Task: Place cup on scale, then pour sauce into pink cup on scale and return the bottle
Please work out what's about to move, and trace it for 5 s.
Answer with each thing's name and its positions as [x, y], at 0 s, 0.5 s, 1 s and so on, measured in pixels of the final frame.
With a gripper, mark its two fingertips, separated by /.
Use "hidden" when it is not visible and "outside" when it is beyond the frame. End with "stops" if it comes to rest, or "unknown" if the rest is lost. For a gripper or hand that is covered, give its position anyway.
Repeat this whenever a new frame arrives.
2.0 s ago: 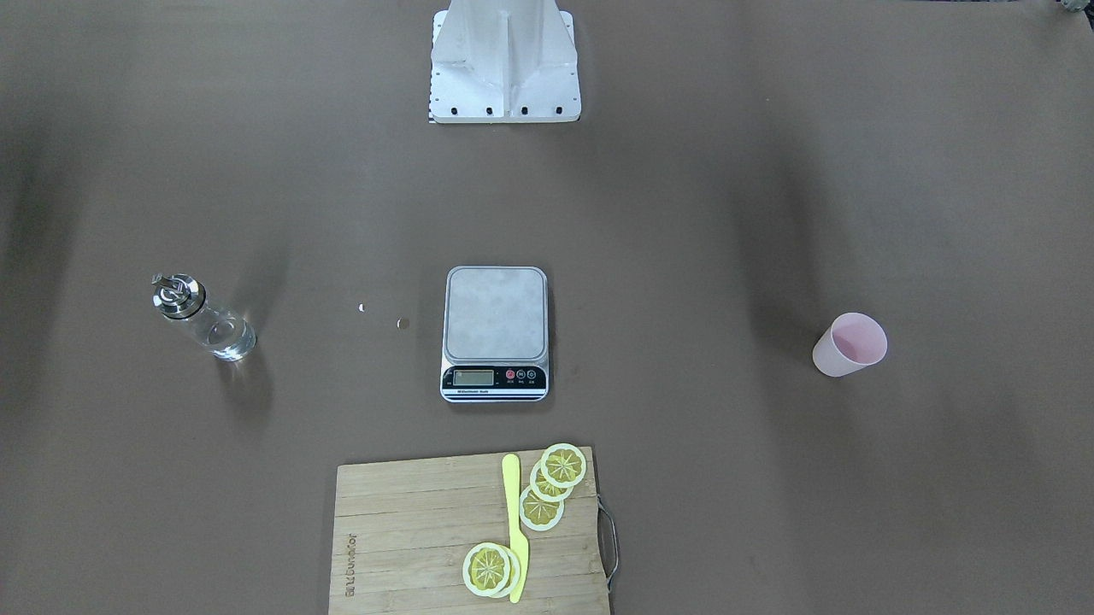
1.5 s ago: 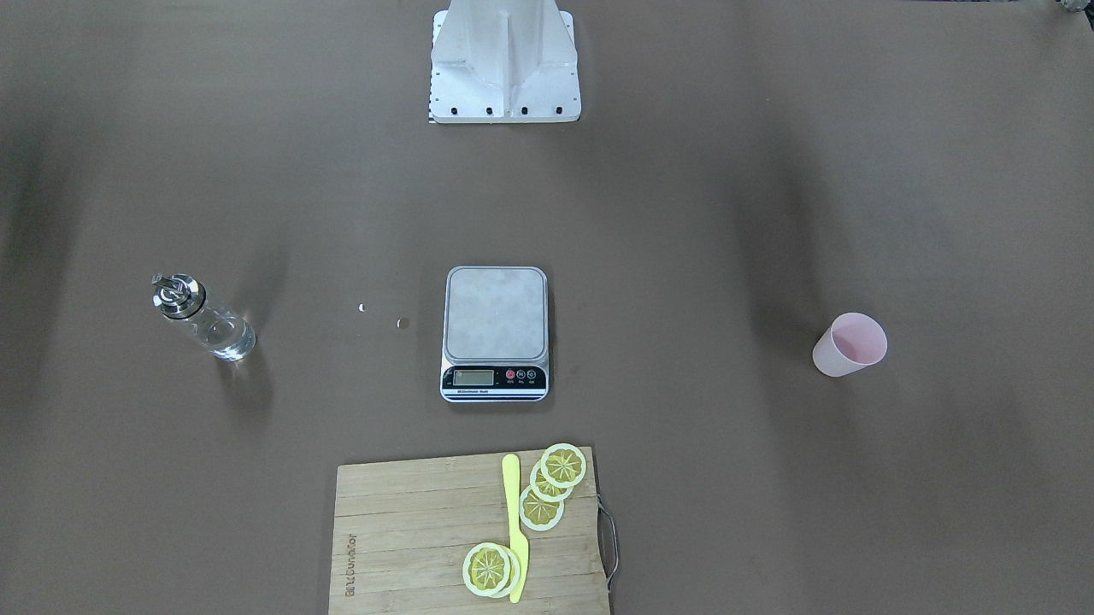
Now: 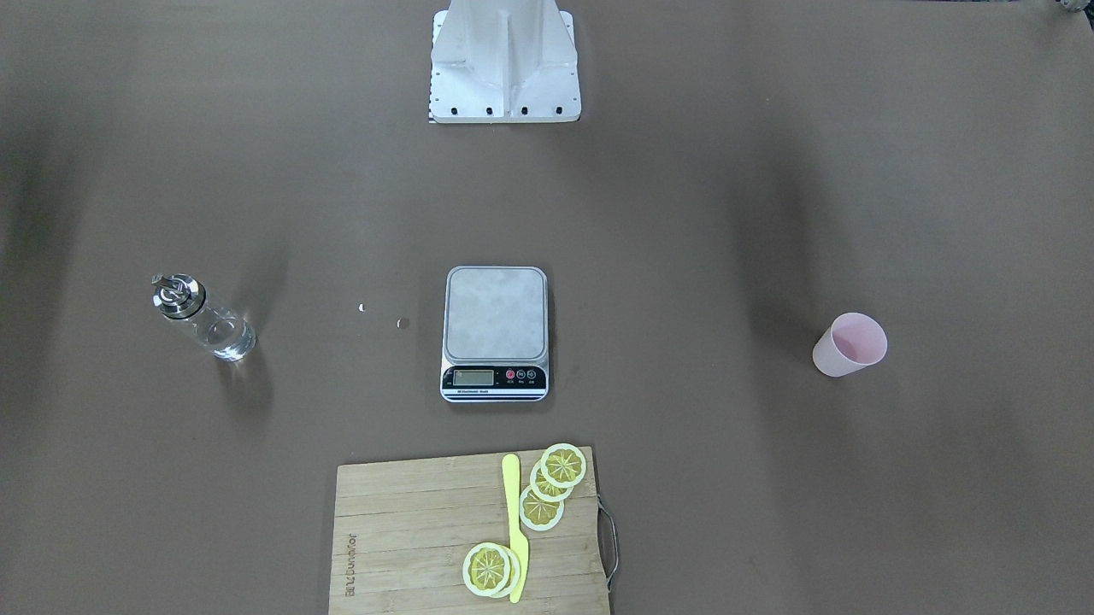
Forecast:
robot's left gripper: outside outside outside outside outside/[1075, 249] [992, 292]/[926, 298] [956, 318]/[893, 326] [933, 336]/[874, 344] [905, 335]/[850, 342] [893, 336]/[849, 341] [885, 337]/[854, 340]

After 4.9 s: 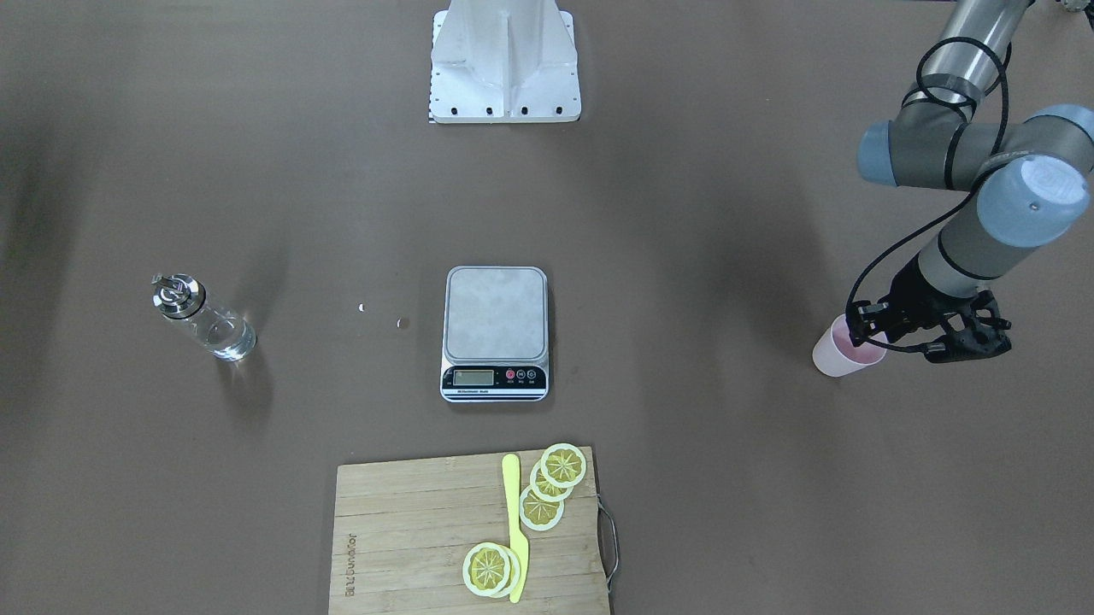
pink cup: [850, 345] [848, 338] [842, 331] [801, 327] [748, 322] [650, 312] [551, 301] [500, 296] stops
robot's left gripper: [889, 336]/[851, 340] [870, 339]/[866, 339] [867, 328]/[865, 328] [824, 320]/[822, 321] [680, 294]/[678, 295] [562, 290]/[559, 291] [532, 285]/[530, 286] [518, 283]/[515, 284] [535, 274]/[495, 295] [587, 256]/[533, 282] [651, 237]/[594, 261]

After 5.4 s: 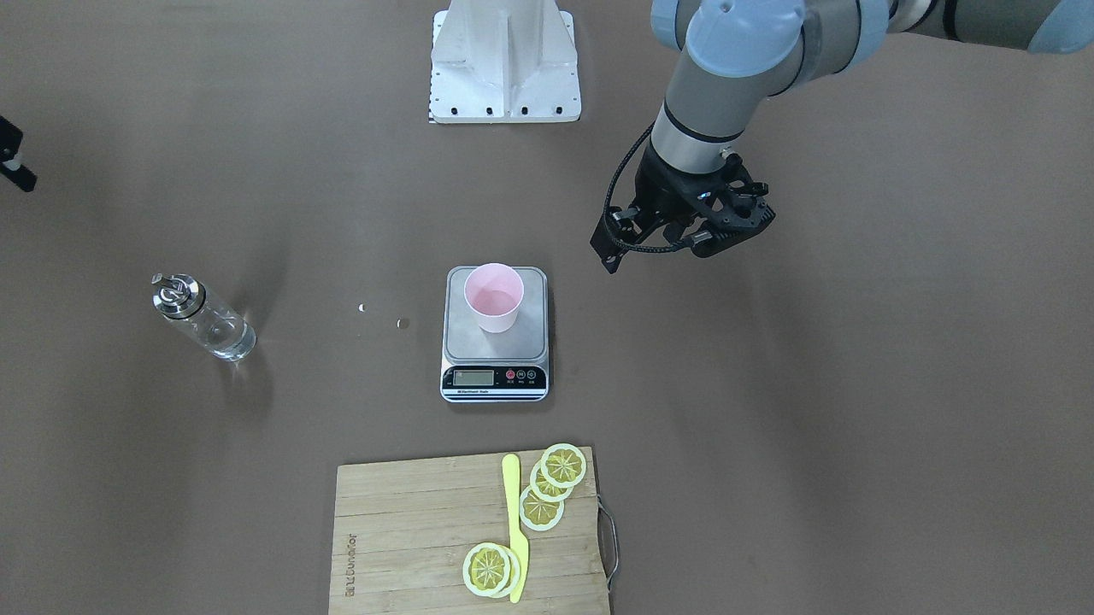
robot's left gripper: [667, 241]/[611, 266] [674, 245]/[619, 270] [679, 248]/[623, 271] [681, 251]/[624, 274] [680, 252]/[624, 275] [680, 252]/[624, 276] [680, 254]/[624, 277] [681, 255]/[625, 278] stops
robot's right gripper: [22, 190]/outside [148, 155]/[70, 173] [203, 179]/[127, 193] [215, 195]/[140, 208] [225, 224]/[153, 238] [225, 251]/[155, 265] [226, 270]/[159, 285] [242, 281]/[175, 295] [251, 289]/[186, 304] [246, 292]/[180, 307] [236, 299]/[171, 315]

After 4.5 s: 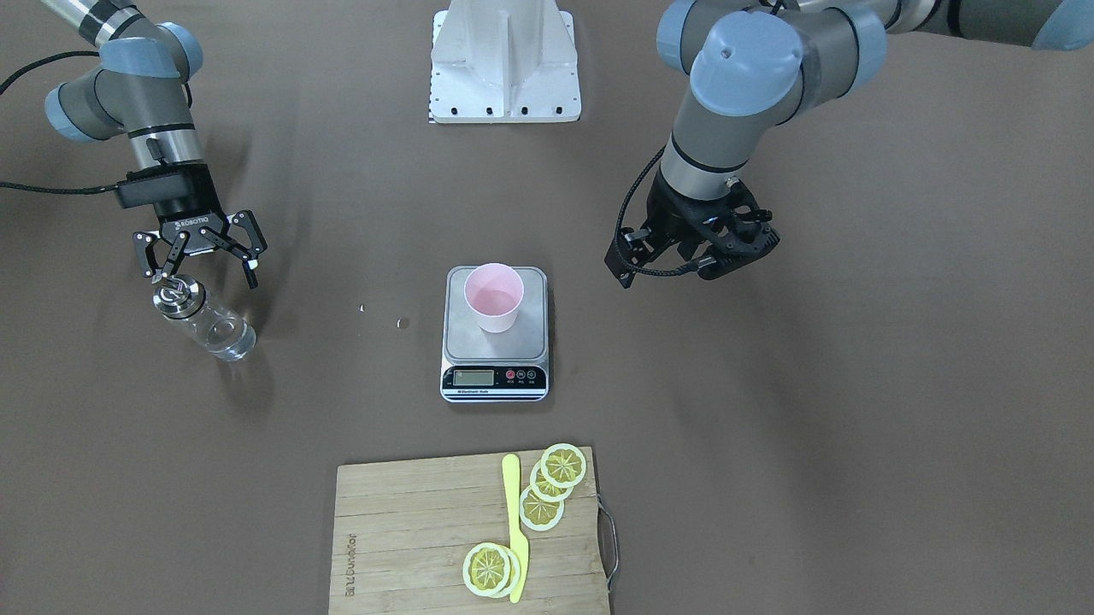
glass sauce bottle with metal spout: [207, 319] [207, 319] [207, 319] [207, 319] [207, 319] [208, 319] [204, 322] [197, 318] [199, 305] [237, 287] [275, 269]
robot's left gripper: [681, 257]/[625, 281] [681, 262]/[625, 286] [681, 263]/[625, 287] [681, 264]/[626, 288] [681, 264]/[625, 288] [680, 264]/[625, 288] [680, 264]/[625, 288] [680, 264]/[625, 288] [681, 264]/[625, 287] [699, 271]/[641, 293] [752, 287]/[692, 309]
robot's right gripper: [247, 291]/[181, 306] [237, 298]/[171, 315] [239, 303]/[172, 320] [237, 310]/[169, 327] [240, 315]/[172, 332] [243, 321]/[181, 337] [238, 328]/[190, 341] [230, 333]/[179, 345] [226, 321]/[169, 329] [233, 317]/[172, 318] [291, 293]/[237, 290]

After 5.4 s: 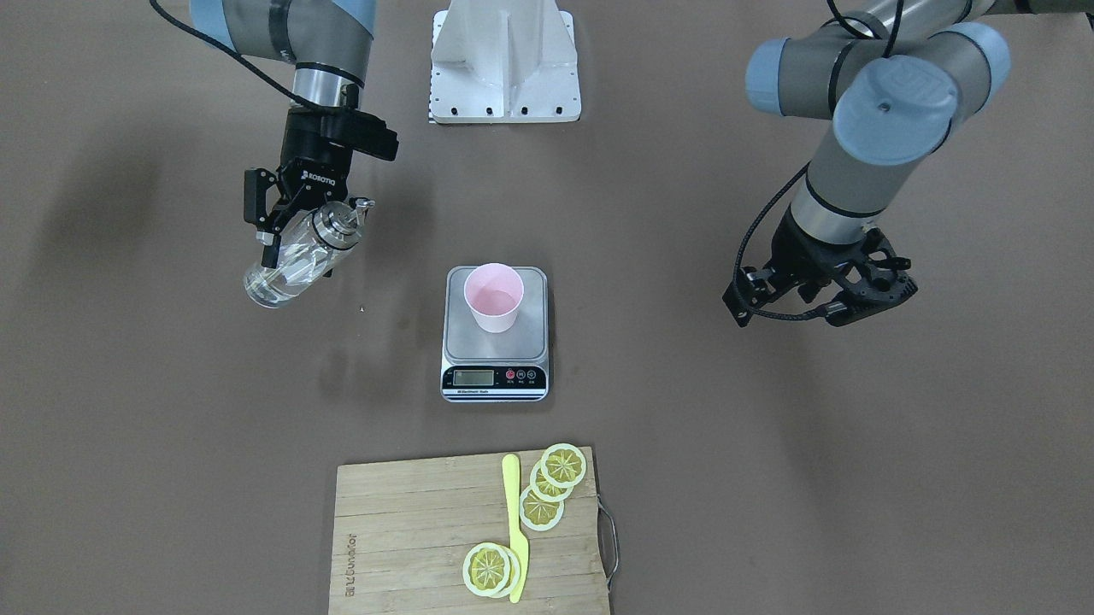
glass sauce bottle with metal spout: [306, 255] [310, 251] [315, 248] [323, 255] [331, 260] [345, 267] [361, 277] [373, 286] [369, 295] [366, 300] [362, 302]
robot's left gripper: [803, 298]/[742, 319] [866, 304]/[804, 324] [900, 308]/[836, 327] [906, 308]/[842, 328] [907, 311]/[845, 332] stops
robot's right gripper: [317, 279]/[269, 271] [333, 271]/[290, 260] [325, 271]/[288, 256] [343, 282]/[312, 266] [338, 284]/[312, 264] [335, 288]/[312, 268] [361, 298]/[343, 280] [369, 306]/[354, 290] [363, 317]/[350, 299] [358, 324]/[346, 303] [356, 326]/[344, 304]

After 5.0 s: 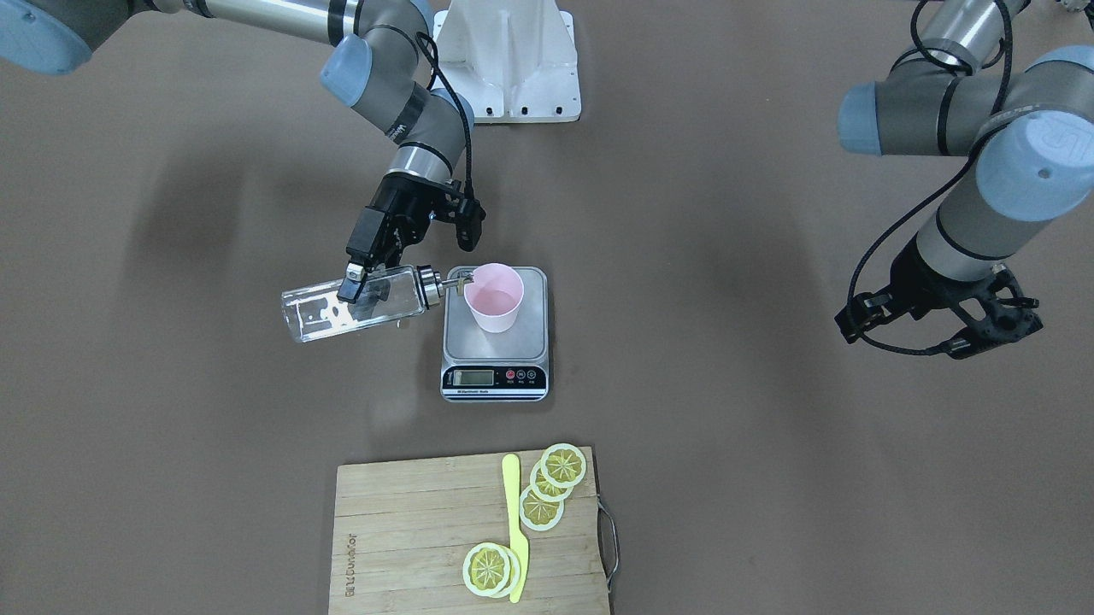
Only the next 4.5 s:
glass sauce bottle with metal spout: [362, 302] [363, 302] [364, 302] [363, 305] [362, 309] [332, 318] [300, 327] [241, 346] [184, 366] [166, 376]
robot's left gripper: [909, 314]/[848, 335] [910, 315]/[849, 336] [914, 317]/[853, 337] [916, 317]/[855, 337] [916, 316]/[854, 336] [917, 316]/[855, 336] [918, 311]/[855, 330] [926, 301]/[860, 319] stops
robot's right gripper: [356, 326]/[344, 304] [354, 328]/[345, 303] [355, 329]/[347, 302] [359, 329]/[345, 302] [363, 332]/[338, 310] [375, 332]/[335, 317] [335, 339]/[282, 333] [268, 366]/[208, 364] [227, 375]/[169, 375] [206, 385]/[152, 387]

